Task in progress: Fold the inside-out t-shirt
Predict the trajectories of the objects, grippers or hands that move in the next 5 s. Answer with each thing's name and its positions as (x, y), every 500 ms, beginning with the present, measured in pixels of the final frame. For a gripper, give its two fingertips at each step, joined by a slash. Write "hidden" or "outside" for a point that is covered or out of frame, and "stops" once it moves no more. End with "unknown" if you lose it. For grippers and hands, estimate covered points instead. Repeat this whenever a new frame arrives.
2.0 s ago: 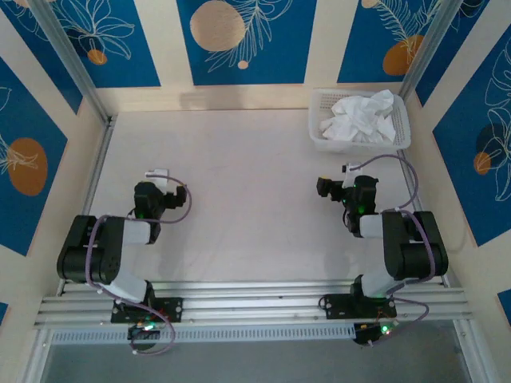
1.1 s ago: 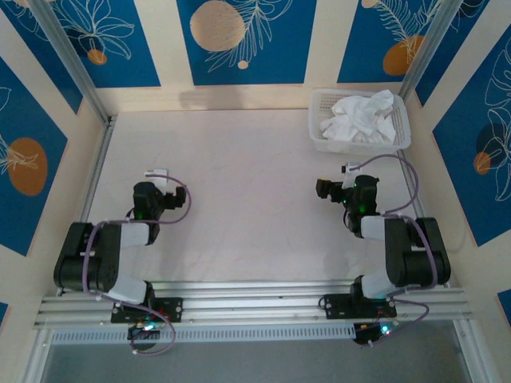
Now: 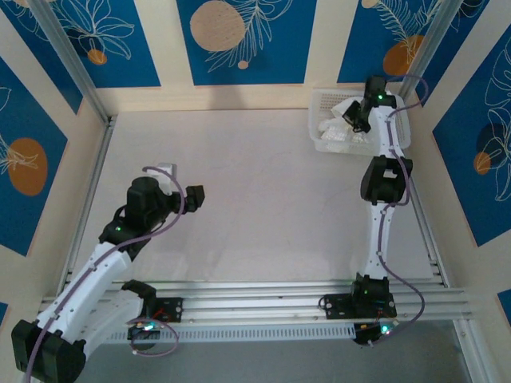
white t-shirt: (359, 121) (303, 61) (281, 143) (259, 225) (259, 225) (240, 203) (214, 208) (188, 214) (169, 215) (179, 199) (181, 196)
robot's left gripper: (169, 181)/(197, 182) (167, 168)/(196, 169) (159, 175)/(189, 174) (218, 205)/(237, 207) (238, 228)/(238, 228) (200, 164)/(200, 164) (136, 121)/(136, 121) (159, 136)/(159, 136) (162, 123)/(162, 123) (151, 140)/(171, 136) (176, 204)/(196, 202)
robot's right gripper: (356, 123)/(357, 123) (334, 21)/(335, 21) (286, 142)/(296, 149) (283, 185)/(298, 191) (281, 197)/(281, 197) (300, 142)/(301, 142) (365, 92)/(365, 92) (344, 107)/(344, 107) (341, 118)/(341, 119) (330, 131)/(334, 132) (304, 140)/(318, 146)

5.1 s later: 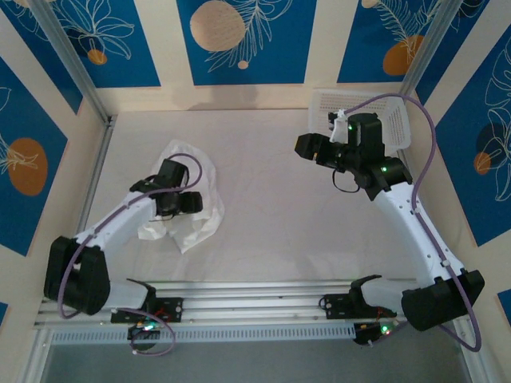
white t-shirt: (181, 196) (181, 196) (177, 186) (170, 193) (170, 202) (198, 189) (245, 168) (248, 187) (242, 212) (241, 209) (238, 201)
robot's left gripper: (175, 202)/(195, 200) (178, 197)/(187, 196) (168, 155)/(168, 155) (116, 159)/(116, 159) (117, 170)/(117, 170) (122, 152)/(122, 152) (153, 101)/(153, 101) (168, 147)/(168, 147) (173, 168)/(173, 168) stops
robot's right gripper: (303, 141)/(318, 146) (302, 145)/(316, 151) (296, 141)/(311, 146) (220, 174)/(235, 172) (200, 201)/(208, 199) (225, 149)/(225, 149) (284, 114)/(285, 114) (268, 141)/(273, 141) (291, 186)/(304, 186) (298, 190)/(312, 192) (302, 190)/(303, 190)

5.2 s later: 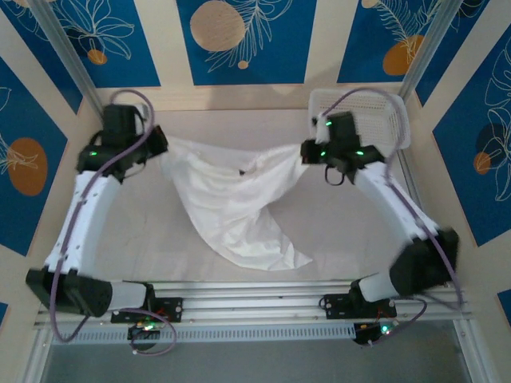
white t-shirt: (236, 198) (236, 143) (241, 174) (239, 194) (232, 193) (225, 191) stops
robot's left gripper: (158, 135)/(158, 135) (37, 90)/(37, 90) (67, 81)/(67, 81) (145, 115)/(157, 108) (162, 116)/(185, 107) (212, 171)/(230, 197) (229, 208)/(238, 239) (234, 211)/(242, 241) (240, 218)/(249, 247) (256, 215)/(266, 242) (233, 203)/(251, 224)
robot's right gripper: (312, 147)/(313, 147) (445, 85)/(445, 85) (442, 42)/(443, 42) (316, 69)/(330, 69) (307, 99)/(323, 101) (296, 220)/(311, 225) (284, 244)/(296, 249) (283, 239)/(290, 242) (284, 234)/(284, 234) (282, 226)/(283, 227) (285, 222)/(285, 222)

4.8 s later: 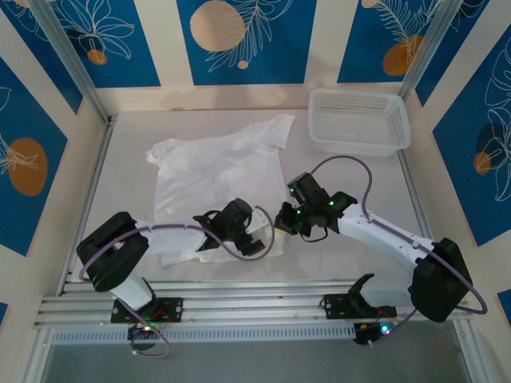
white t-shirt: (223, 191) (223, 190) (226, 188) (228, 187) (230, 185) (230, 180) (232, 174) (238, 170) (241, 171) (240, 177) (239, 184)
robot's left gripper: (250, 212)/(263, 237) (212, 193)/(233, 207) (200, 195)/(208, 198) (216, 185)/(216, 186) (216, 171)/(217, 171) (239, 154)/(239, 154) (243, 140)/(243, 140) (250, 124)/(250, 124) (277, 125)/(277, 125) (294, 147)/(294, 147) (290, 147)/(290, 147)
robot's right gripper: (283, 222)/(283, 223) (289, 220)/(289, 221) (302, 221)/(302, 221) (261, 213)/(268, 210) (228, 195)/(228, 195) (250, 149)/(250, 149) (241, 162)/(241, 161) (240, 185)/(240, 185) (230, 189)/(231, 189) (222, 187)/(238, 185) (225, 202)/(242, 193)

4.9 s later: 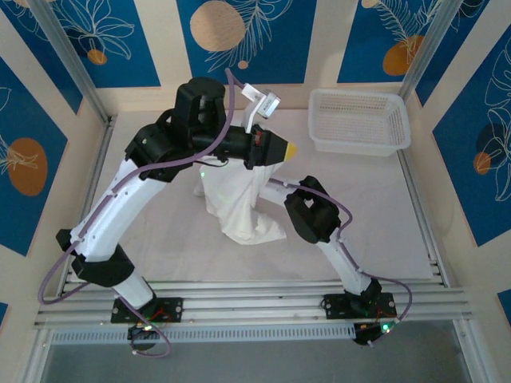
white t-shirt: (240, 182) (238, 192) (236, 201) (236, 208) (246, 204) (256, 199) (265, 193) (266, 180) (267, 167) (252, 178) (240, 191)
robot's left gripper: (292, 149)/(292, 149) (267, 132)/(267, 132) (181, 159)/(182, 158) (176, 184)/(200, 179) (242, 189)/(252, 188) (213, 195)/(213, 195) (200, 193)/(217, 190) (231, 188)/(257, 192) (182, 184)/(207, 179) (210, 170)/(229, 177) (225, 174)/(225, 174)
robot's right gripper: (225, 203)/(246, 191) (234, 200)/(235, 200) (240, 196)/(240, 196) (250, 164)/(251, 164) (254, 153)/(254, 153) (294, 125)/(294, 125) (287, 147)/(287, 147) (281, 107)/(281, 108) (283, 86)/(284, 87) (238, 118)/(239, 118) (257, 121)/(259, 121)

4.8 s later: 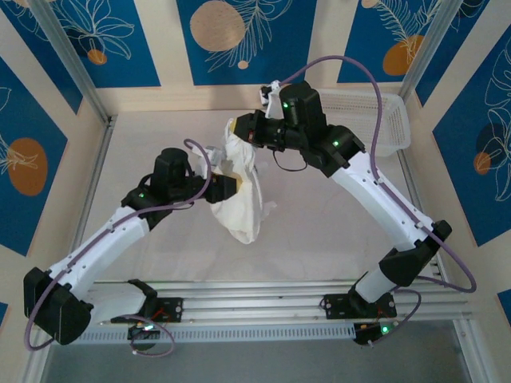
white t-shirt: (241, 188) (237, 196) (234, 203) (229, 207) (228, 208) (232, 211) (232, 212) (235, 211) (233, 210) (231, 209) (229, 207)
robot's left gripper: (231, 176)/(239, 179) (209, 181)/(209, 181) (207, 189)/(207, 189) (203, 189)/(203, 189) (172, 205)/(185, 198) (198, 185)/(222, 191) (208, 183)/(226, 190) (219, 191)/(221, 191) (223, 164)/(223, 164) (228, 168)/(228, 168) (211, 165)/(211, 165)
robot's right gripper: (241, 122)/(242, 122) (254, 144)/(267, 149) (255, 207)/(274, 206) (240, 194)/(249, 192) (253, 165)/(253, 165) (246, 176)/(246, 176) (246, 180)/(246, 180) (247, 174)/(248, 174) (268, 170)/(276, 169) (238, 180)/(248, 173) (233, 185)/(234, 185)

